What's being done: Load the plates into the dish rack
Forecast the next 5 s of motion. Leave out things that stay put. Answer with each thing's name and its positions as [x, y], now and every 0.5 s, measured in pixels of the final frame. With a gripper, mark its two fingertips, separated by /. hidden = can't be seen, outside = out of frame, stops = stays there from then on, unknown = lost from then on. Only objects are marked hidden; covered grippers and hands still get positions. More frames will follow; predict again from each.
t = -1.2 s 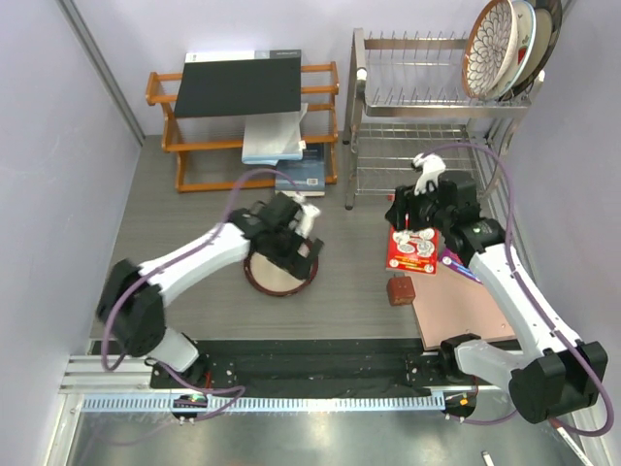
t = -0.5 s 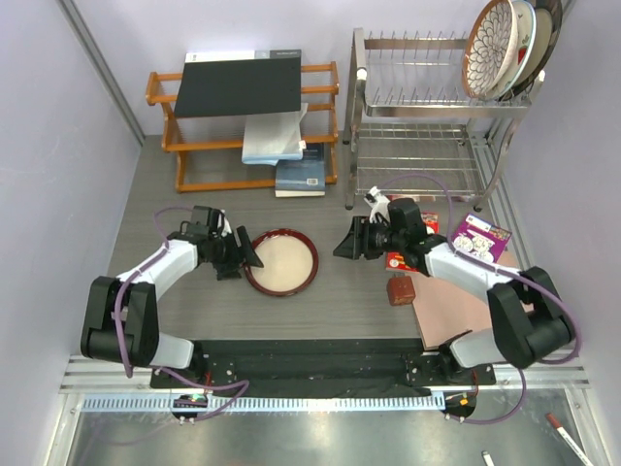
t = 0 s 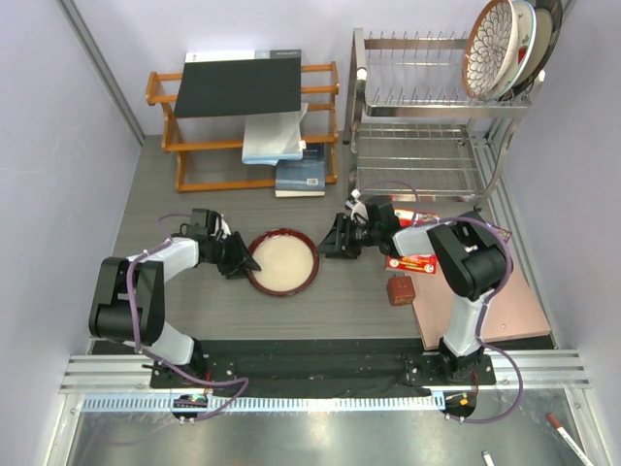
cream plate with dark red rim: [282, 262] [285, 258] [286, 256] [288, 256] [296, 278] [322, 213] [386, 76] [477, 17] [485, 32] [484, 43] [478, 45]
robot's left gripper: [252, 273]/[260, 268] [259, 273]/[259, 272] [260, 272]/[261, 272] [262, 273]/[263, 273] [238, 266]/[264, 258] [207, 217]/[237, 211] [219, 235]/[246, 222] [220, 237]/[245, 225] [222, 241]/[247, 229] stops
robot's right gripper: [316, 252]/[326, 256] [310, 249]/[315, 254] [306, 248]/[310, 251] [307, 250]/[309, 251] [315, 265]/[318, 265] [342, 202]/[347, 199] [438, 7]/[449, 6] [492, 9]/[503, 9] [500, 28]/[510, 28] [488, 44]/[496, 45] [485, 47]/[493, 47]

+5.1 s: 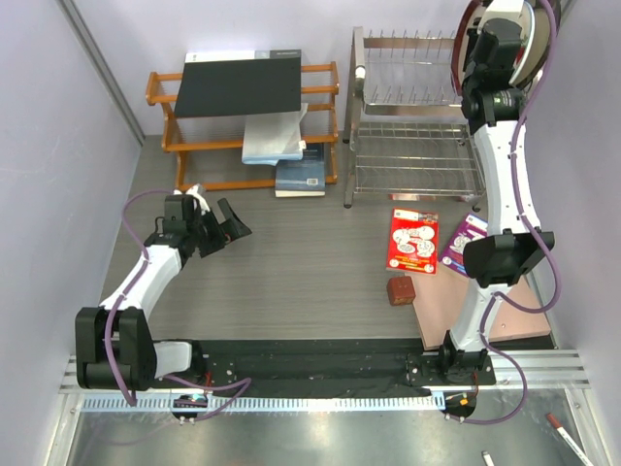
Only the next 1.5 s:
robot's left gripper: [224, 244]/[249, 230] [225, 243]/[249, 229] [212, 226]/[240, 215] [199, 189]/[232, 186]
robot's right gripper: [483, 46]/[495, 47] [490, 33]/[520, 36] [459, 98]/[508, 97] [377, 227]/[411, 216]

